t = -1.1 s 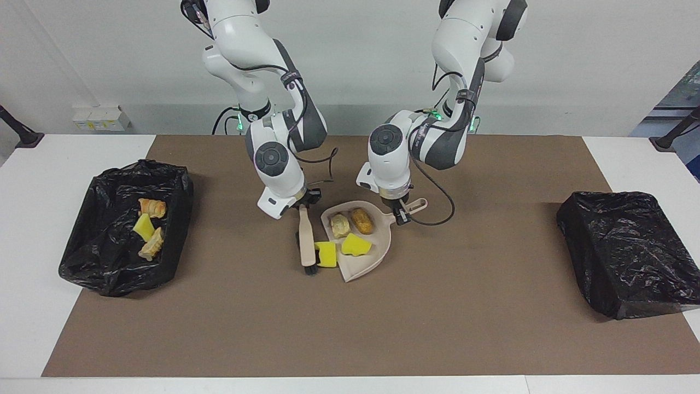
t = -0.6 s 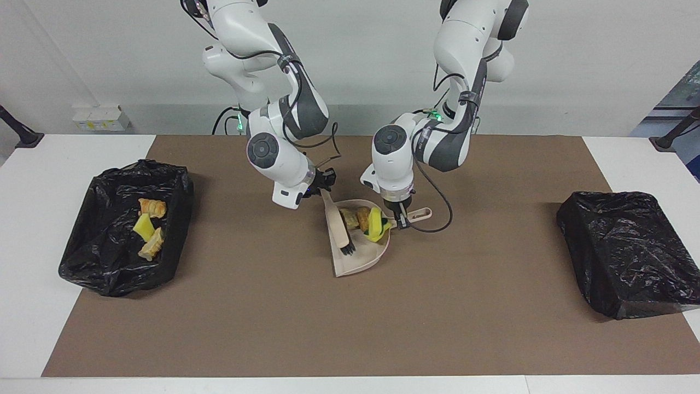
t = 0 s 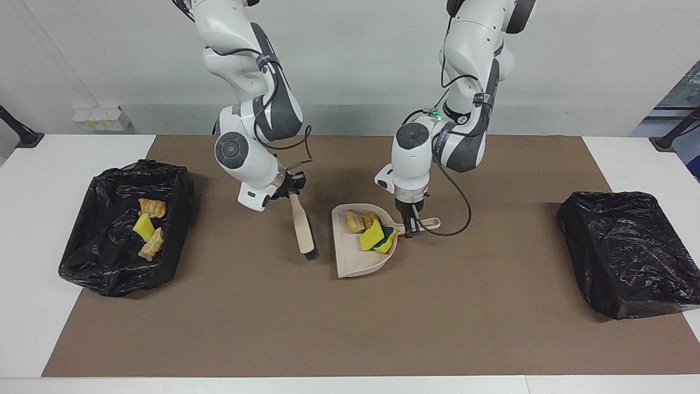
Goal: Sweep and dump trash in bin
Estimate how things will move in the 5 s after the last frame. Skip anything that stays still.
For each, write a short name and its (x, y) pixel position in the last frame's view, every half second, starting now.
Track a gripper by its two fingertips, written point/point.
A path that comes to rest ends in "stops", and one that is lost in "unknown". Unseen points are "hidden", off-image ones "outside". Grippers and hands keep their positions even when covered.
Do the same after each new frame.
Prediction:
beige hand brush with black bristles: (303, 225) (267, 220) (302, 205) (348, 177) (362, 168) (366, 165) stops
beige dustpan: (372, 239) (402, 236) (471, 231) (568, 218) (631, 224) (670, 231) (678, 228) (685, 217) (671, 214) (606, 228) (525, 245)
yellow and green sponge: (372, 235) (403, 232) (477, 226) (576, 212) (643, 219) (676, 230) (660, 236) (629, 251) (620, 267) stops
yellow and green sponge: (385, 241) (417, 238) (491, 229) (590, 216) (656, 224) (691, 235) (680, 239) (628, 244) (612, 247) stops
pale striped pastry: (354, 222) (380, 218) (445, 215) (542, 200) (605, 207) (635, 218) (625, 224) (615, 229) stops
golden brown bread roll: (369, 221) (400, 217) (464, 210) (558, 197) (625, 204) (663, 212) (662, 212) (646, 222) (637, 225) hidden (635, 224)
robot's left gripper: (406, 229)/(408, 237) (437, 227)/(440, 235) (505, 210)/(512, 219) (602, 196)/(612, 204) (684, 198)/(695, 207) outside outside outside outside (676, 205)/(683, 217) (565, 222)/(572, 232)
robot's right gripper: (289, 196)/(297, 193) (256, 191)/(264, 188) (293, 176)/(302, 175) (347, 147)/(355, 147) (359, 143)/(367, 142) (358, 145)/(369, 145) (342, 148)/(371, 146) (299, 163)/(331, 160) (234, 178)/(269, 173) (161, 176)/(199, 175) (141, 152)/(181, 156)

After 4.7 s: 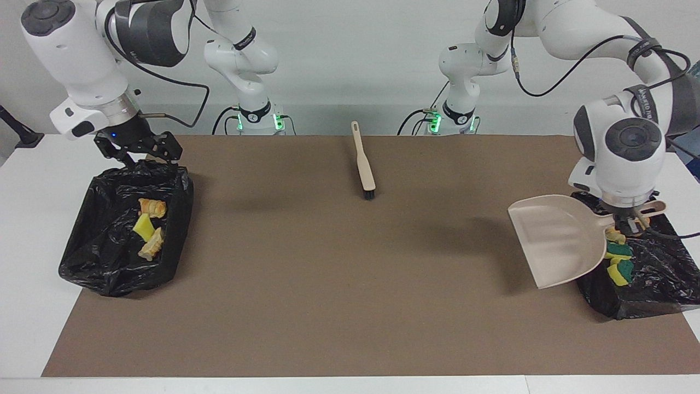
beige dustpan: (567, 238) (488, 251) (432, 254) (394, 248) (373, 252) (369, 257) stops
robot's left gripper: (619, 215)/(626, 226) (525, 222)/(532, 231) (458, 215)/(467, 221) (398, 208)/(408, 210) (365, 216)/(375, 216) (360, 223)/(371, 223) (366, 224)/(397, 226) (455, 217)/(489, 220) (521, 174)/(559, 181) (535, 135)/(574, 144) (541, 134)/(581, 140)
robot's right gripper: (135, 168)/(175, 170) (146, 140)/(185, 144) (159, 128)/(197, 132) (159, 132)/(196, 135) (158, 143)/(195, 146) stops

